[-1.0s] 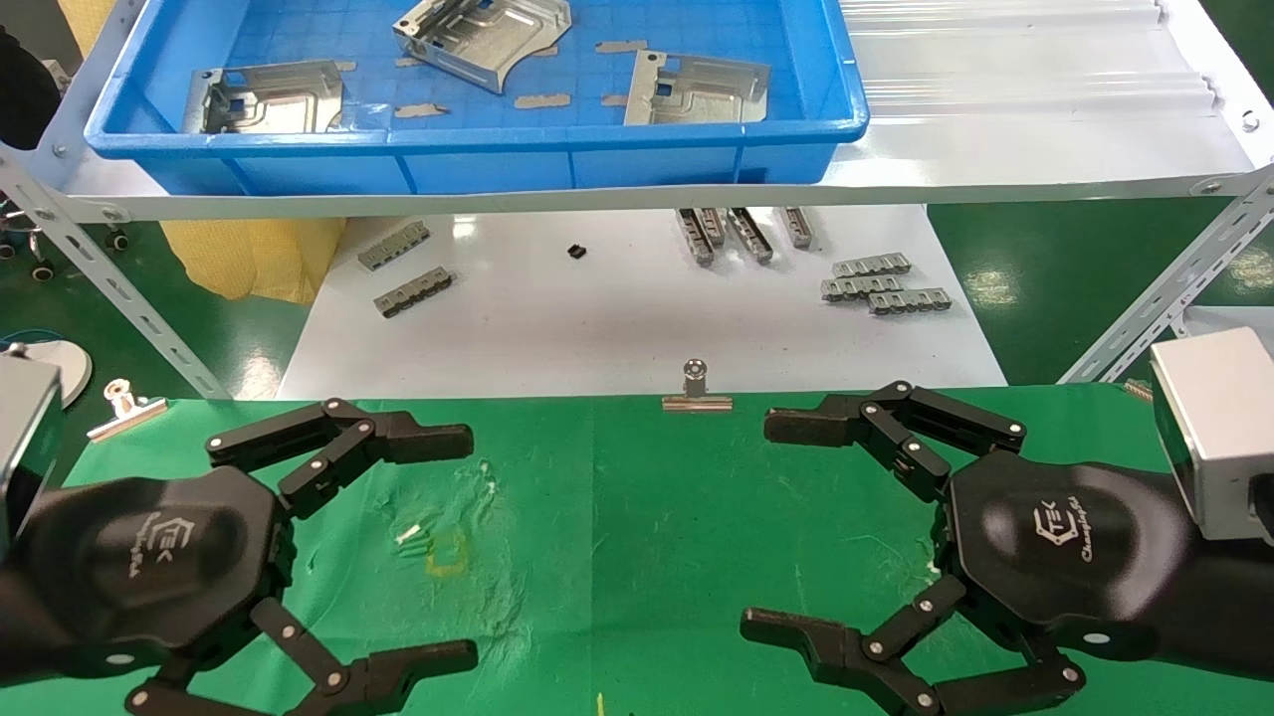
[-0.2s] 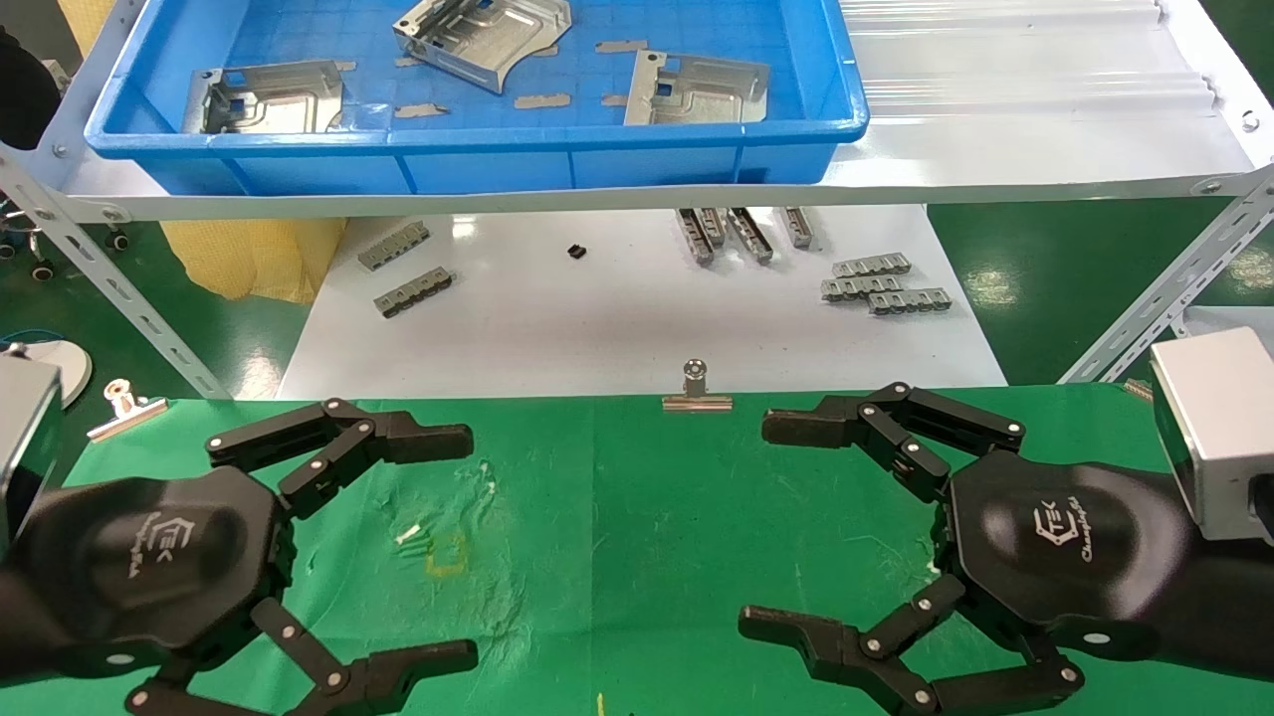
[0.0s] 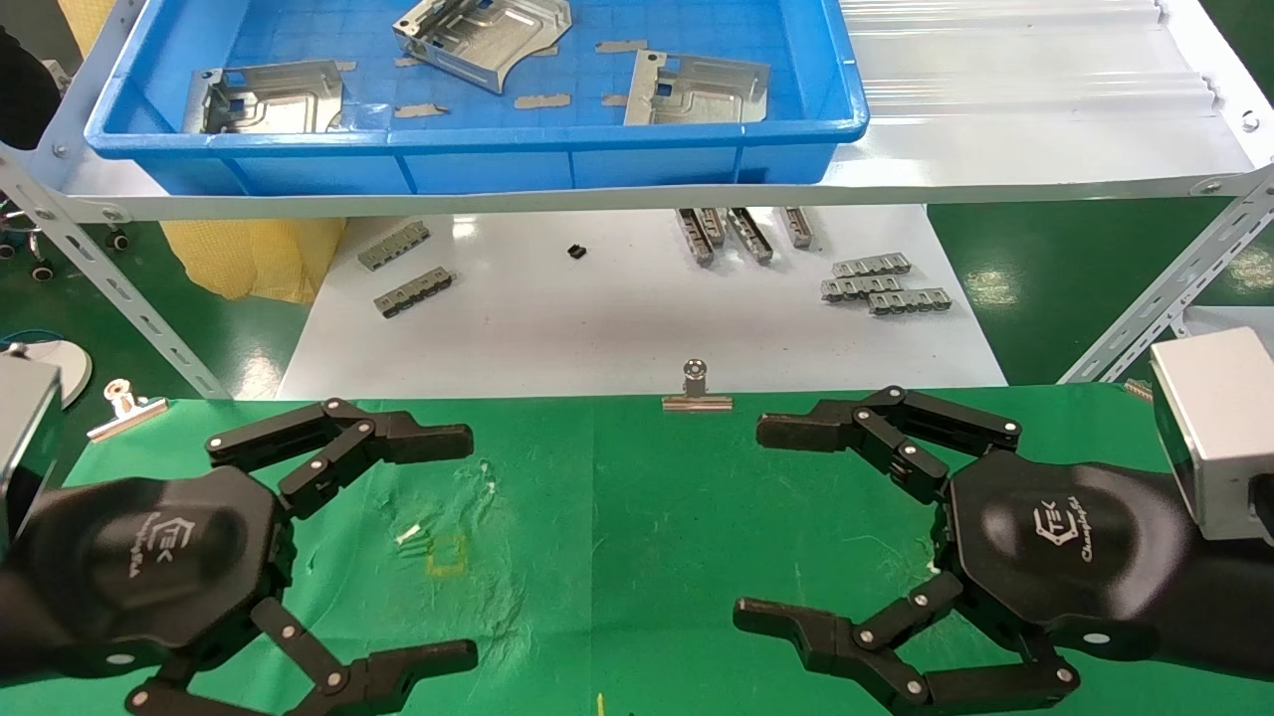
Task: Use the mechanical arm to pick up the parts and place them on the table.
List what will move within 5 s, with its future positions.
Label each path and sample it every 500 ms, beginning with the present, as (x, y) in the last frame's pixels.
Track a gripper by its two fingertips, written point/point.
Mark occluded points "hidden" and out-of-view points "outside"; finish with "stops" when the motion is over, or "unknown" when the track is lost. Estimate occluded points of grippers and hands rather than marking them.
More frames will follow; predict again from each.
stamped metal plate: (484, 32) (484, 32) (484, 32) (484, 32) (484, 32) (484, 32) (484, 32) (484, 32) (486, 14) (498, 38) (524, 250)
robot's left gripper: (471, 627)/(466, 451) (471, 627)/(466, 451) (471, 627)/(466, 450) (479, 397)/(451, 260) outside outside outside outside outside outside (506, 200)/(502, 184)
robot's right gripper: (750, 619)/(758, 431) (732, 583)/(739, 454) (721, 537)/(724, 490) (720, 518)/(721, 507) (720, 518)/(721, 508) (720, 518)/(721, 507) (721, 538)/(724, 489) (732, 583)/(739, 454) (750, 619)/(758, 431) stops

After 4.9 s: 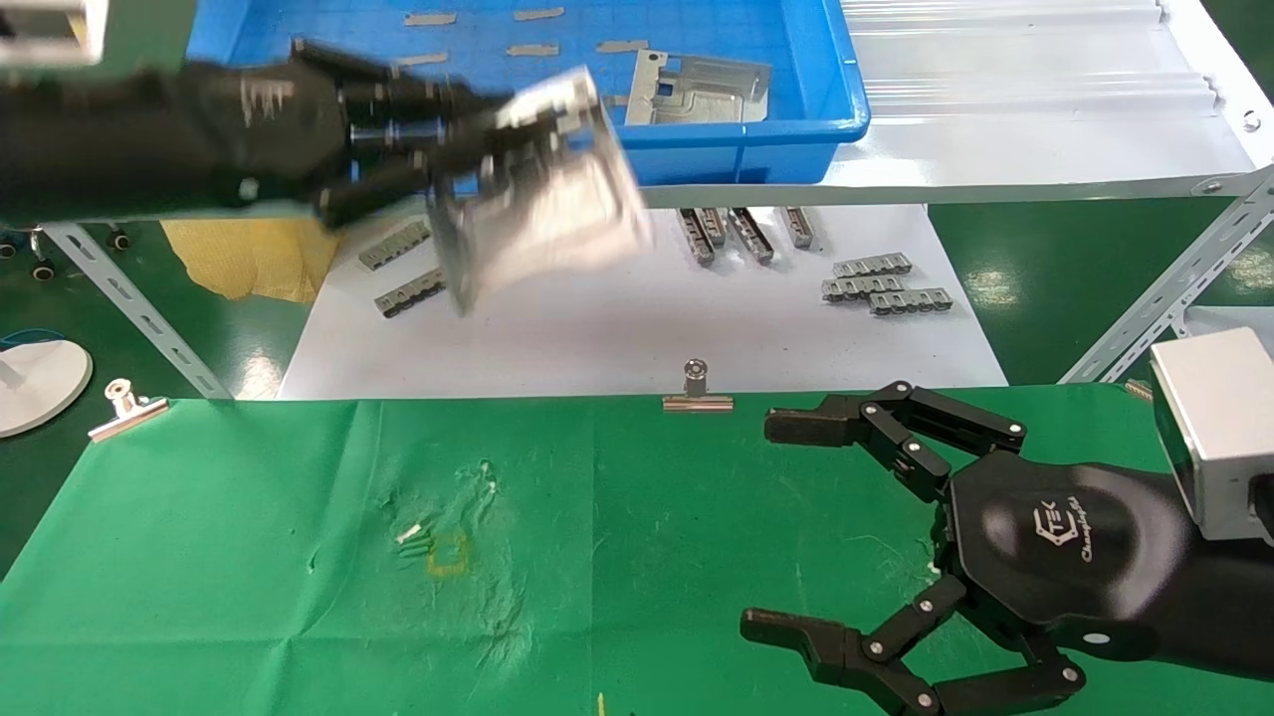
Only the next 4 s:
stamped metal plate: (538, 189) (468, 495) (450, 535) stops
robot's left gripper: (512, 128)/(506, 112) (479, 418)/(479, 403) (462, 483)/(463, 470) (477, 483)/(477, 455) (480, 482)/(472, 419) (481, 479)/(465, 390) (480, 475)/(459, 372) (476, 502)/(456, 381) (472, 598)/(463, 435)

